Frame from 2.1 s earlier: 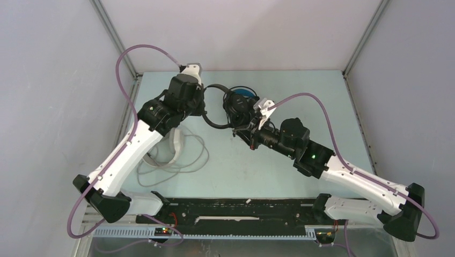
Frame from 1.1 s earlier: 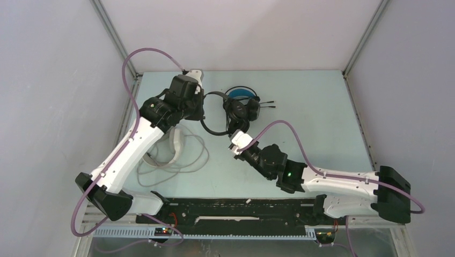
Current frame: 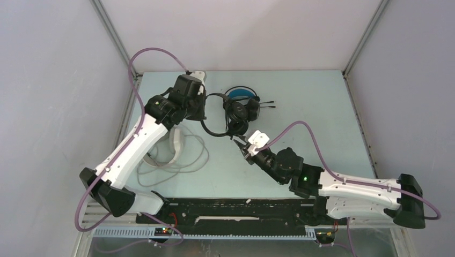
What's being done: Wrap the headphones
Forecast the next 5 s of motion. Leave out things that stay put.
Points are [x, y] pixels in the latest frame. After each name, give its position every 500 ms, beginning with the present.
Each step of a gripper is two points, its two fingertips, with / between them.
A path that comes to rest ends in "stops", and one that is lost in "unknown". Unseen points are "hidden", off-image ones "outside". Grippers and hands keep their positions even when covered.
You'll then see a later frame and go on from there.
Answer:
small black headphones: [225, 115] [229, 123] [204, 103] [191, 94] [187, 90] stops
white wired headphones: [164, 145] [164, 145] [164, 145] [164, 145] [164, 145] [164, 145] [164, 145] [164, 145] [164, 145] [185, 144] [213, 151]
robot's left gripper: [203, 113]/[203, 113] [208, 121]/[208, 121] [185, 108]/[185, 108] [174, 98]/[175, 98] [173, 99]/[176, 97] [169, 99]/[177, 94] [151, 97]/[170, 90] [155, 135]/[174, 129] [170, 140]/[183, 136] [199, 139]/[204, 141] [234, 153]/[237, 156]
robot's right gripper: [234, 139]/[237, 136] [246, 158]/[262, 142] [262, 169]/[279, 157] [260, 166]/[277, 155] [260, 164]/[279, 154] [264, 162]/[283, 151] [257, 159]/[277, 148] [248, 159]/[267, 148] [245, 141]/[264, 131] [264, 139]/[284, 128] [280, 140]/[299, 132]

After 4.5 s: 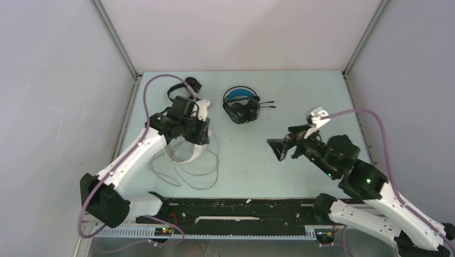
white wired headphones: [187, 144] [215, 152] [222, 154] [222, 154] [223, 155] [223, 155] [223, 154] [225, 151] [229, 143] [235, 138] [240, 137]
robot's left gripper: [203, 140]/[208, 142] [235, 154]/[238, 157] [229, 145]/[243, 155] [184, 126]/[203, 129] [169, 132]/[190, 135] [170, 130]/[191, 133] [170, 131]/[191, 135] [176, 136]/[195, 139] [190, 142]/[206, 146] [202, 141]/[215, 145] [199, 127]/[210, 139]
robot's right gripper: [267, 139]/[287, 128] [279, 140]/[299, 132] [269, 141]/[288, 135] [240, 146]/[257, 133] [224, 138]/[233, 126] [223, 144]/[229, 133] [226, 149]/[233, 136] [232, 140]/[234, 136] [241, 126]/[245, 121] [256, 121]/[261, 116] [256, 122]/[260, 116]

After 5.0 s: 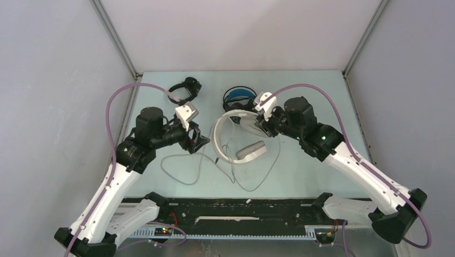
white wired headphones: [240, 137] [243, 144] [244, 143] [255, 126] [265, 109] [261, 109] [240, 121] [231, 121] [229, 122] [226, 122] [221, 123]
robot's left gripper: [200, 127]/[210, 139] [209, 132]/[215, 152] [216, 141]/[216, 141] [200, 131]/[200, 131] [189, 131]/[189, 131] [187, 138]/[200, 138] [196, 114]/[211, 117] [198, 110]/[216, 114] [201, 108]/[216, 111] [204, 112]/[212, 114] [201, 115]/[202, 115]
robot's right gripper: [257, 122]/[261, 116] [261, 128]/[264, 121] [260, 128]/[264, 121] [271, 112]/[276, 108] [288, 103]/[295, 101] [285, 103]/[291, 101] [259, 114]/[265, 110] [251, 114]/[257, 110] [249, 116]/[254, 112] [246, 115]/[252, 111] [240, 117]/[248, 111]

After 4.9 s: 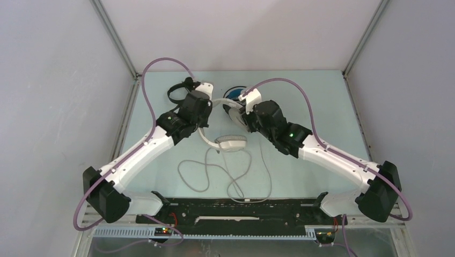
white wired headphones: [223, 125] [214, 116] [212, 114] [207, 110] [202, 106] [197, 103] [195, 102] [198, 106] [205, 111] [209, 111] [210, 111]
robot's left gripper: [202, 115]/[204, 116] [189, 109]/[191, 109] [187, 107]/[188, 108] [185, 102]/[186, 102] [179, 101]/[181, 101] [166, 101]/[167, 101] [164, 99]/[165, 99] [170, 100]/[171, 100] [183, 102]/[185, 103] [189, 100]/[190, 100] [192, 99]/[193, 99]
robot's right gripper: [243, 116]/[249, 112] [239, 117]/[252, 106] [217, 140]/[227, 128] [205, 147]/[215, 140] [214, 135]/[214, 135] [255, 118]/[255, 118] [271, 136]/[280, 135] [251, 134]/[264, 122] [242, 143]/[248, 128] [231, 156]/[235, 144] [231, 155]/[233, 148]

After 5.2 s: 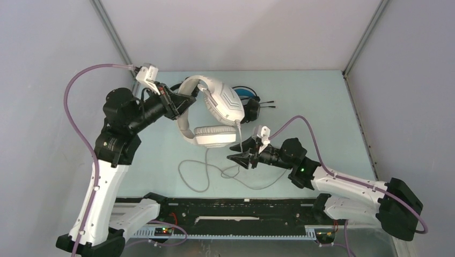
white wired headphones: [210, 111] [211, 122] [220, 148] [219, 166] [210, 169] [205, 161] [204, 153] [205, 145] [208, 134] [212, 121] [211, 114]
robot's left gripper: [193, 97]/[194, 98] [202, 102]/[203, 103] [219, 129]/[220, 129] [217, 143]/[218, 143] [202, 142]/[203, 144] [192, 130]/[193, 131] [189, 127]/[190, 128] [188, 123]/[189, 124] [186, 121]/[187, 121] [184, 116]/[186, 116] [185, 113]/[187, 113]
robot's right gripper: [227, 155]/[229, 148] [226, 142]/[226, 142] [226, 132]/[226, 132] [236, 131]/[236, 131] [240, 145]/[240, 145] [238, 152]/[238, 152] [227, 148]/[227, 147] [214, 142]/[215, 140] [202, 146]/[203, 143] [202, 150]/[203, 146] [205, 154]/[207, 150]

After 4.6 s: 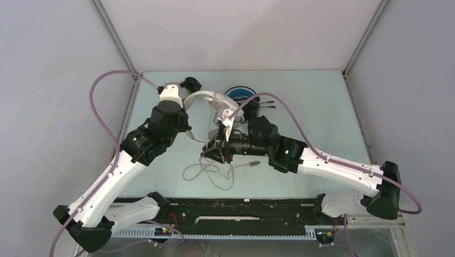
white wired headphones: [213, 118] [210, 112] [207, 103] [192, 91] [171, 75] [166, 70] [172, 74] [178, 79] stops
robot's left gripper: [185, 115]/[186, 115] [185, 112]/[186, 112] [184, 104]/[185, 104] [165, 98]/[166, 97] [151, 80]/[152, 79] [149, 79]/[150, 78] [155, 83]/[156, 83] [161, 89]/[162, 88] [167, 86]/[168, 85] stops
robot's right gripper: [201, 153]/[202, 149] [208, 158]/[210, 153] [216, 166]/[218, 163] [251, 147]/[251, 147] [295, 143]/[295, 143] [338, 148]/[339, 149] [326, 124]/[339, 134] [251, 120]/[264, 111] [192, 140]/[199, 120] [173, 138]/[178, 118] [166, 144]/[168, 131]

